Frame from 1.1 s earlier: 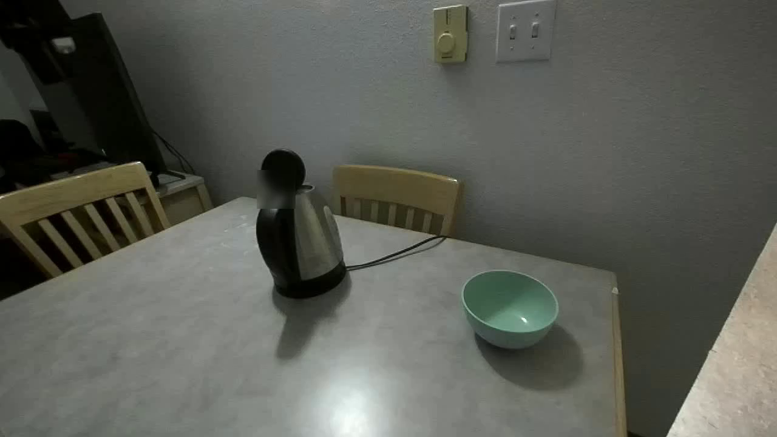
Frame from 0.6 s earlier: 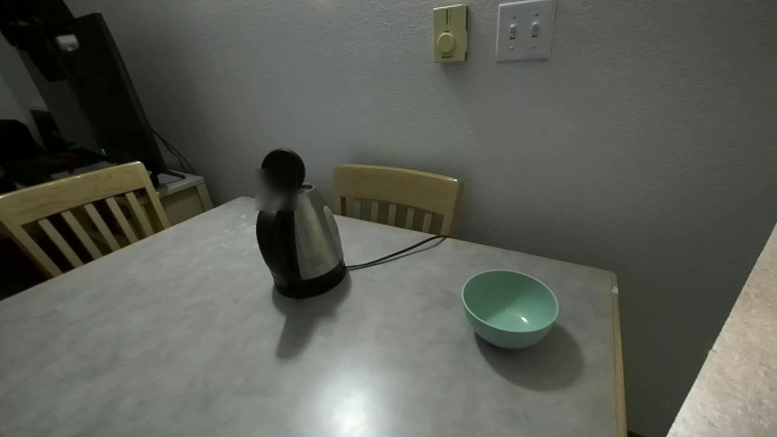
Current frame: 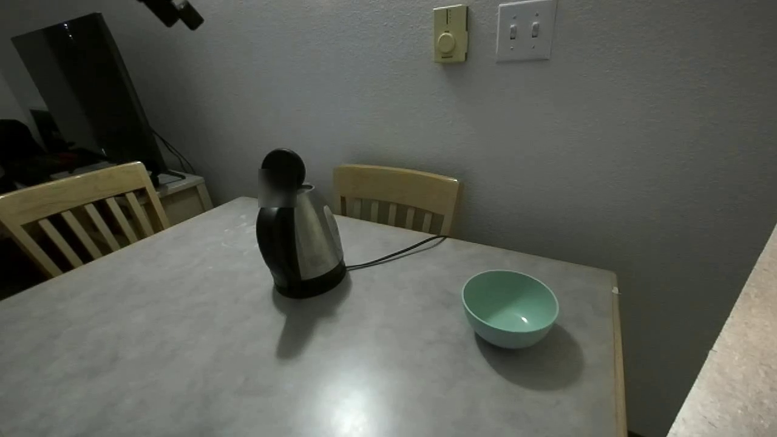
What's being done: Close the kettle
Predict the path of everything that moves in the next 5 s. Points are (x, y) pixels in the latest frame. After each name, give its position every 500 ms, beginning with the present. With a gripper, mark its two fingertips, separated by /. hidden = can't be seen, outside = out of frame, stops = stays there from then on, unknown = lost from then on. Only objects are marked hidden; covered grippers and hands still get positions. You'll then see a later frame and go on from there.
black kettle lid: (283, 170) (283, 170) (283, 170) (283, 170) (283, 170) (283, 170) (284, 171) (287, 176) (291, 187) stops
gripper: (198, 21)/(174, 20) (268, 68)/(262, 59) (272, 91)/(271, 81) (240, 128)/(249, 117) (255, 150)/(255, 144) (262, 169)/(262, 168) (270, 177)/(270, 177) (280, 166)/(280, 166) (291, 186)/(291, 185) stops

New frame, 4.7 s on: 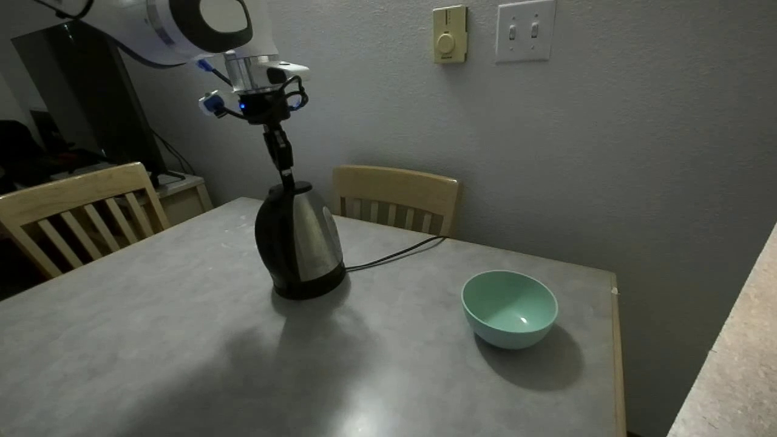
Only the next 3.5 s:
gripper: (290, 185)/(290, 185) (287, 177)/(287, 177) (291, 173)/(291, 173) (287, 189)/(286, 189) (284, 179)/(284, 179) (269, 141)/(268, 141) (261, 136)/(259, 136) (259, 139)/(250, 137)

